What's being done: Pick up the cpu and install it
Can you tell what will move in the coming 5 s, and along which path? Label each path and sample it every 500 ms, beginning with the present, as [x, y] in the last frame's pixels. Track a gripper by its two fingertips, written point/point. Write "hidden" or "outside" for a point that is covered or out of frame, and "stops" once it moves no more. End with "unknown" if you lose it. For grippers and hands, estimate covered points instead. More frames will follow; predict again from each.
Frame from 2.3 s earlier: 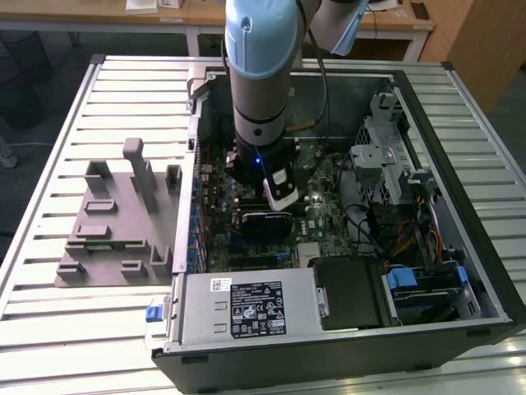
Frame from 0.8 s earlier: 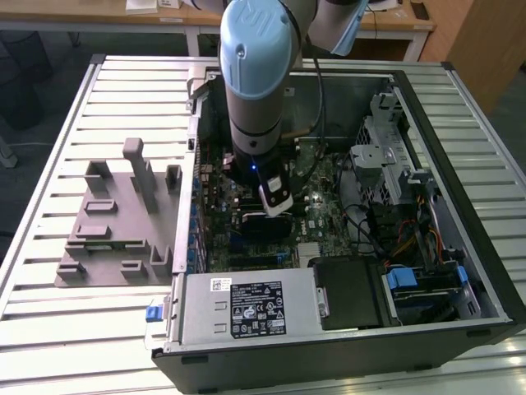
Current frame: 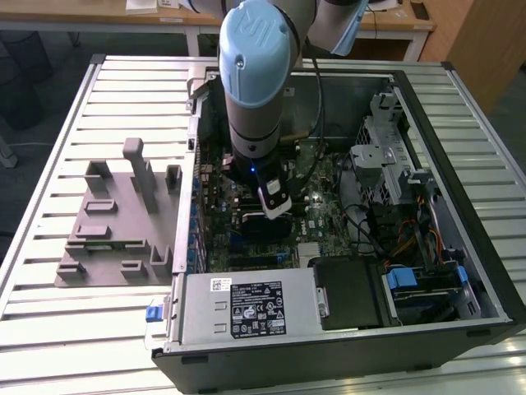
gripper: [246, 212]/[246, 212] [246, 211]/[246, 211] [245, 210]/[245, 210] [245, 208]/[245, 208] [245, 203]/[245, 203] [245, 200]/[245, 200] [245, 196]/[245, 196] [246, 194]/[245, 194] [247, 194]/[246, 194] [250, 200]/[250, 200] [257, 203]/[256, 203]

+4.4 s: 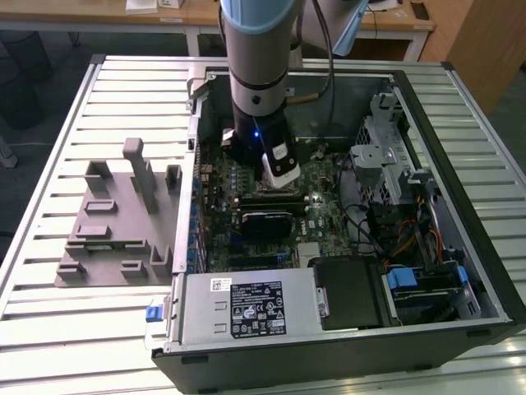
gripper: [249, 199]/[249, 199] [255, 203]/[255, 203] [261, 203]/[260, 203] [262, 206]/[262, 206] [262, 208]/[261, 208] [261, 207]/[260, 207] [258, 206]/[258, 206] [255, 207]/[255, 207] [253, 210]/[253, 210] stops

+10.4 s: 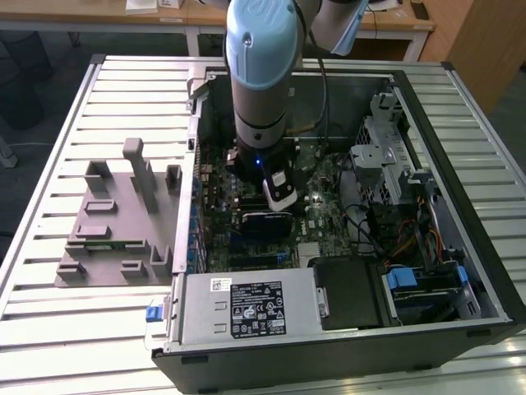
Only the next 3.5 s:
gripper: [251, 210]/[251, 210] [253, 204]/[253, 204] [258, 204]/[258, 204] [263, 204]/[262, 204] [263, 198]/[263, 198] [266, 196]/[266, 196] stops

